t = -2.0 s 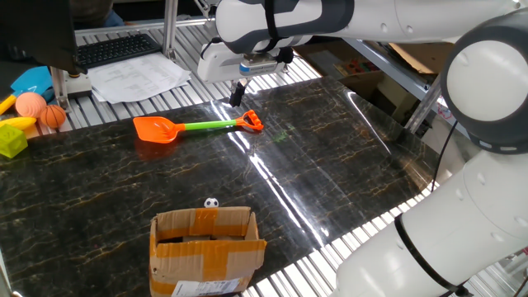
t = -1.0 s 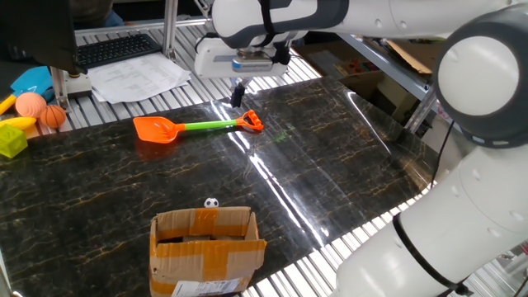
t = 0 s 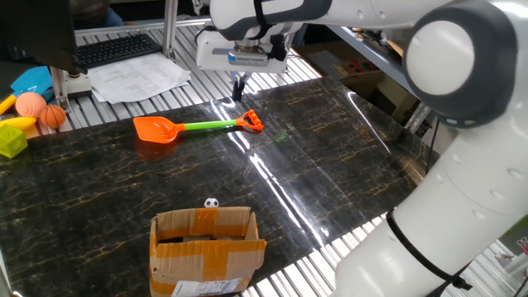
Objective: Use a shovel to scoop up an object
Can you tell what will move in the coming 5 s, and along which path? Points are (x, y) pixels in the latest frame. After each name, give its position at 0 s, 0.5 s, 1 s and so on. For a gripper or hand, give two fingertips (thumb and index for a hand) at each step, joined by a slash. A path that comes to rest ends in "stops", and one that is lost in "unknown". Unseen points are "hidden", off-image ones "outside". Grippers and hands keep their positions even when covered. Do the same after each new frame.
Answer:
gripper: (237, 100)/(236, 100) (239, 93)/(239, 93) (241, 80)/(241, 80) (241, 79)/(241, 78) (240, 79)/(240, 79) (240, 79)/(240, 79) (242, 80)/(242, 80) (236, 87)/(236, 87) (227, 97)/(227, 97) (223, 105)/(223, 105) (222, 109)/(222, 109)

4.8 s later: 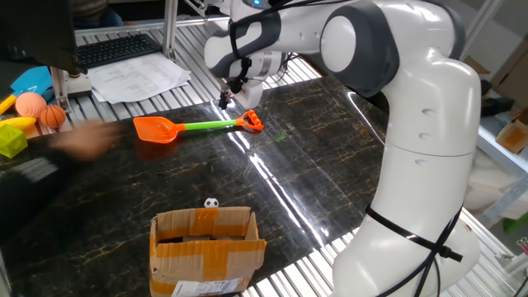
hand on the left: (114, 144)/(122, 129) (160, 151)/(164, 139) (165, 159)/(169, 147) (169, 166)/(173, 153) (97, 157)/(108, 143) outside outside outside outside outside outside

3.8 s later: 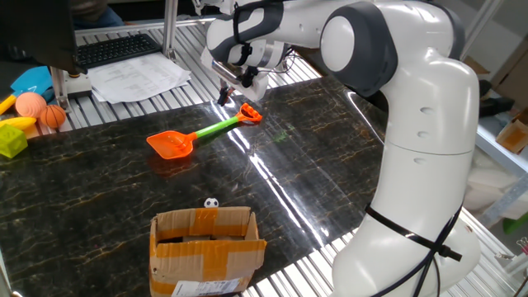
gripper: (221, 105)/(221, 105) (218, 108)/(218, 108) (218, 113)/(218, 113) (218, 114)/(218, 114) (218, 114)/(218, 114) (218, 114)/(218, 114) (219, 116)/(217, 114) (228, 133)/(209, 118) (229, 138)/(210, 123) stops

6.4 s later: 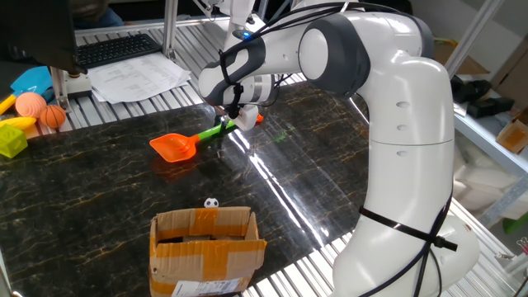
orange and green toy shovel: (205, 135) (208, 135) (213, 135) (218, 135) (219, 136) (219, 136) stops
hand on the left: outside outside outside outside outside (62, 191)/(62, 181) (107, 198)/(109, 189) (142, 212)/(148, 203) (195, 211)/(202, 205) (208, 210)/(216, 205) (209, 210)/(217, 204)
gripper: (228, 139)/(209, 123) (222, 130)/(219, 127) (225, 126)/(221, 124) (227, 121)/(223, 120) (227, 119)/(223, 117) stops

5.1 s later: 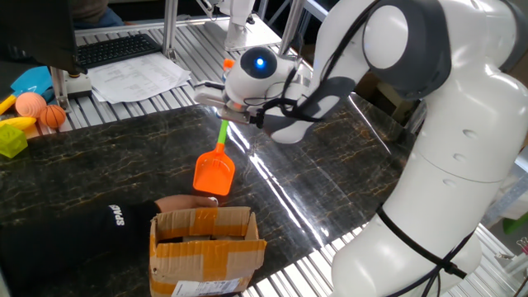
orange and green toy shovel: (223, 134) (223, 134) (223, 135) (224, 140) (223, 147) (221, 152) (220, 153) (219, 146) (217, 139) stops
small soccer ball: (211, 203) (213, 202) (212, 193) (211, 185) (211, 189) (209, 189) (208, 179) (206, 171) (205, 163) (207, 159) (214, 161)
hand on the left: (210, 210)/(217, 204) (210, 209)/(217, 203) (209, 202)/(217, 195) (210, 196)/(216, 187) (209, 200)/(214, 192) (192, 201)/(197, 192) (143, 200)/(148, 182) (114, 201)/(116, 185) (85, 201)/(84, 188) (68, 202)/(65, 190) (68, 202)/(65, 191)
gripper: (228, 116)/(223, 115) (228, 116)/(223, 115) (229, 117)/(224, 116) (229, 123)/(225, 122) (228, 132)/(223, 131) (225, 139)/(221, 138) (225, 143)/(220, 142) (224, 142)/(219, 141) (220, 133)/(216, 132) (221, 127)/(217, 127) (222, 127)/(217, 127)

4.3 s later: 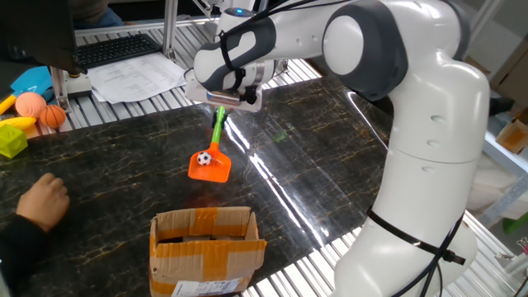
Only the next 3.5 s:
orange and green toy shovel: (216, 135) (219, 137) (222, 138) (226, 140) (229, 142) (228, 143) stops
small soccer ball: (204, 158) (211, 160) (219, 162) (226, 163) (234, 165) (233, 167) (230, 169) (228, 171)

